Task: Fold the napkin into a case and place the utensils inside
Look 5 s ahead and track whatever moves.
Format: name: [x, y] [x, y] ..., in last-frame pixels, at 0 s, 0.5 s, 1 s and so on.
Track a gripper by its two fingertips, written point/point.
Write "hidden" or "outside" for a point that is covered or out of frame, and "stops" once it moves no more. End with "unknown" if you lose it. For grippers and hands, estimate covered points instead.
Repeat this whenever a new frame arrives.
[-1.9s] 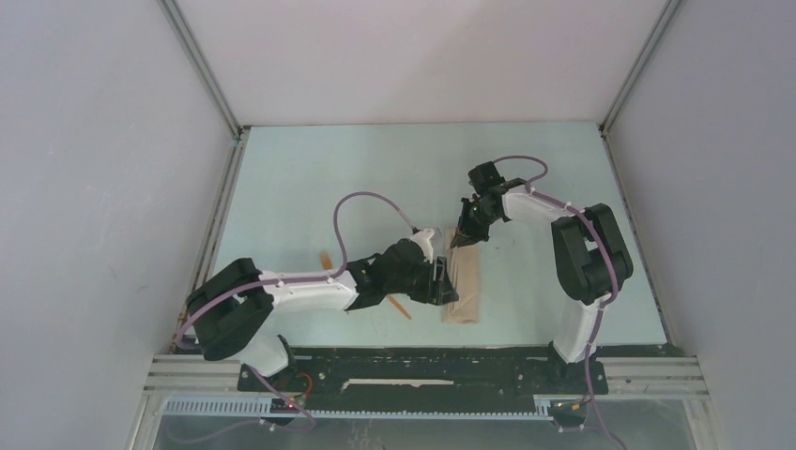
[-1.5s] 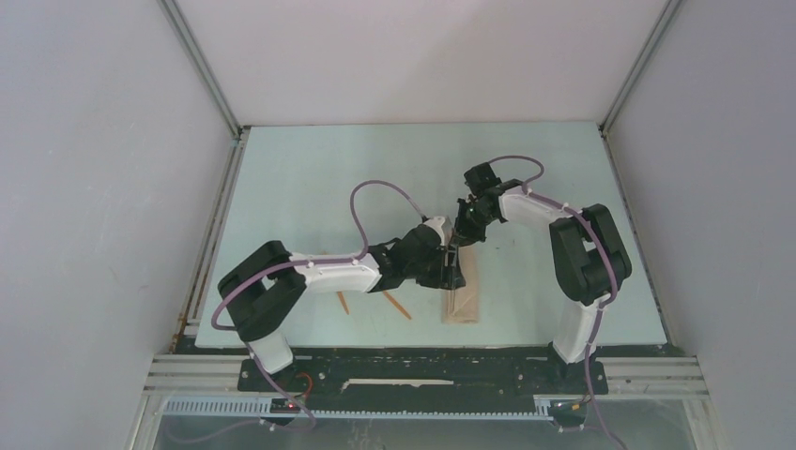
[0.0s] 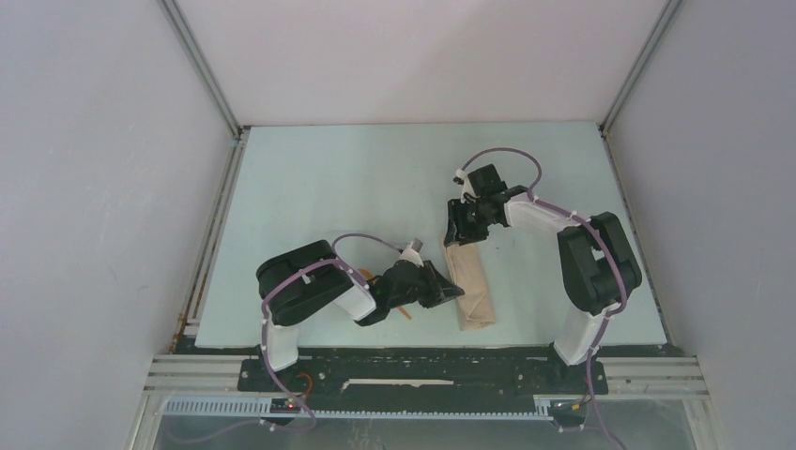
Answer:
robot's left gripper: [461, 291]/[463, 290] [461, 291]/[463, 290] [460, 291]/[462, 290] [434, 280]/[446, 276] [445, 246]/[454, 247] [434, 258]/[450, 263] [445, 245]/[452, 248] [444, 249]/[449, 252] stops
robot's right gripper: [446, 244]/[458, 243] [441, 249]/[452, 247] [447, 250]/[447, 250] [447, 243]/[447, 243] [452, 246]/[452, 246] [457, 240]/[457, 240] [456, 239]/[456, 239] [456, 241]/[456, 241] [456, 242]/[456, 242] [455, 246]/[455, 246] [448, 259]/[448, 259]

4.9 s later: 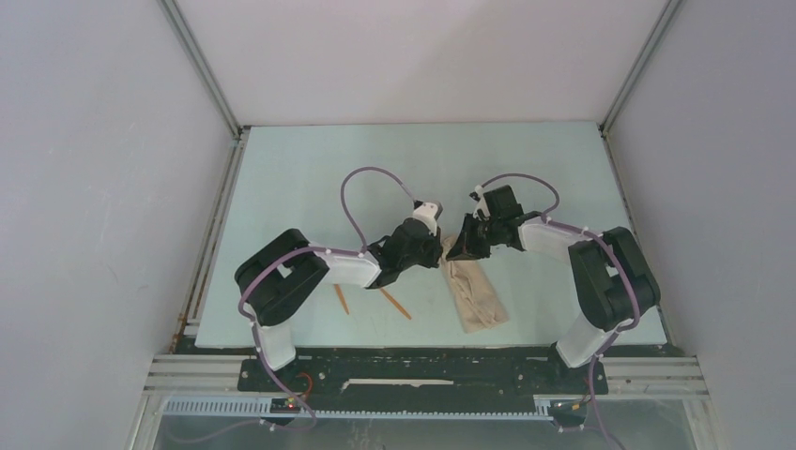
robot's left gripper: [444, 250]/[444, 250] [443, 250]/[443, 250] [440, 249]/[440, 249] [441, 249]/[441, 249] [437, 252]/[437, 252] [432, 249]/[432, 249] [431, 249]/[431, 249] [431, 249]/[431, 249] [432, 250]/[432, 250] [432, 248]/[432, 248] [425, 252]/[425, 252]
robot's right gripper: [448, 258]/[448, 258] [451, 266]/[451, 266] [441, 258]/[443, 259] [443, 254]/[445, 254] [435, 257]/[435, 257] [439, 251]/[444, 254] [434, 252]/[435, 252] [435, 246]/[438, 247] [435, 243]/[435, 243] [433, 255]/[433, 255] [427, 254]/[428, 255]

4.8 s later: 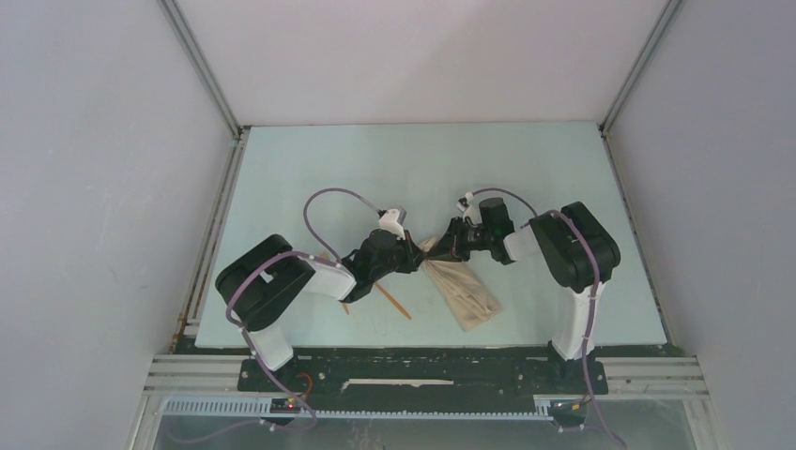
robot's left gripper: [426, 253]/[426, 253] [425, 253]/[425, 253] [423, 253]/[423, 253] [422, 251]/[422, 251] [422, 251]/[422, 251] [420, 255]/[420, 255] [417, 253]/[417, 253] [407, 249]/[417, 249] [388, 257]/[406, 256] [402, 255]/[409, 256] [401, 256]/[401, 256]
robot's right gripper: [426, 255]/[426, 256] [430, 248]/[432, 249] [424, 257]/[424, 257] [427, 259]/[427, 259] [434, 250]/[434, 250] [417, 257]/[417, 257] [408, 256]/[408, 256] [415, 257]/[415, 258] stops

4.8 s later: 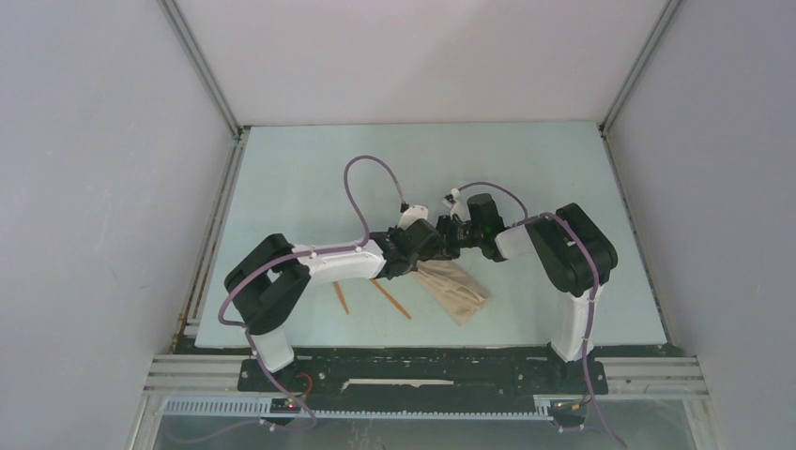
beige cloth napkin: [446, 283] [446, 283] [443, 283] [442, 283] [441, 283] [438, 282] [434, 280] stops
robot's left gripper: [401, 256]/[403, 257] [399, 257]/[399, 257] [398, 255]/[398, 255] [399, 256]/[399, 256] [400, 253]/[400, 253] [397, 254]/[397, 254] [386, 242]/[402, 241] [394, 255]/[396, 255] [394, 249]/[403, 248] [361, 247]/[377, 244] [386, 282]/[395, 278]
robot's right gripper: [416, 255]/[417, 256] [409, 248]/[410, 248] [401, 257]/[401, 257] [399, 257]/[399, 258] [403, 256]/[403, 256] [391, 252]/[391, 253] [405, 254]/[408, 256] [425, 268]/[425, 268] [426, 285]/[438, 284] [418, 293]/[435, 281] [433, 300]/[444, 290]

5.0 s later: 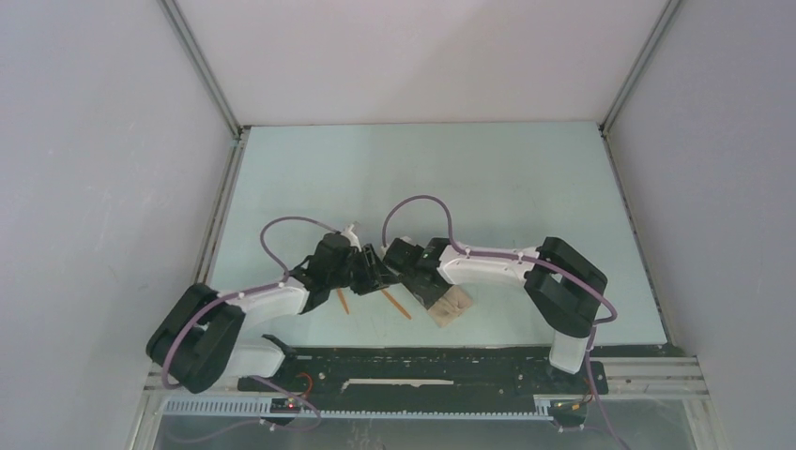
robot's left gripper: [389, 284]/[398, 280] [408, 293]/[411, 291] [413, 294]/[413, 294] [398, 287]/[402, 286] [410, 274]/[410, 274] [406, 275]/[406, 275] [395, 273]/[398, 271] [356, 233]/[370, 231] [365, 248]/[378, 245] [413, 246]/[422, 242] [424, 239]/[429, 235]
robot's right gripper: [432, 301]/[444, 290] [436, 294]/[436, 294] [424, 300]/[424, 300] [424, 304]/[425, 303] [421, 306]/[430, 301] [417, 309]/[431, 298] [422, 297]/[422, 297] [409, 287]/[409, 287] [441, 284]/[441, 284] [456, 258]/[465, 262] [463, 304]/[466, 305]

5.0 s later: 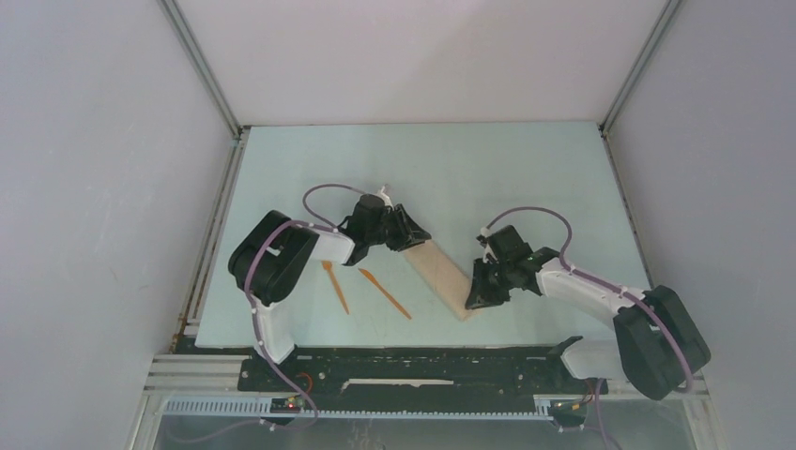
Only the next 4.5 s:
beige cloth napkin: [440, 273] [439, 267] [436, 265] [433, 264] [434, 264] [436, 255] [429, 201] [428, 191] stops
robot's left gripper: [423, 239]/[429, 235] [421, 223]/[432, 219] [416, 234]/[426, 230] [395, 213]/[414, 210] [361, 224]/[382, 221] [357, 242]/[376, 241] [356, 250]/[374, 250] [358, 248]/[378, 246] [382, 241]/[397, 238] [428, 205]/[431, 203]
robot's right gripper: [468, 306]/[471, 306] [459, 291]/[471, 291] [474, 301]/[487, 303] [466, 296]/[484, 295] [412, 308]/[430, 306] [428, 276]/[443, 283] [444, 189]/[458, 198] [444, 164]/[459, 172] [452, 177]/[465, 188] [440, 152]/[448, 162]

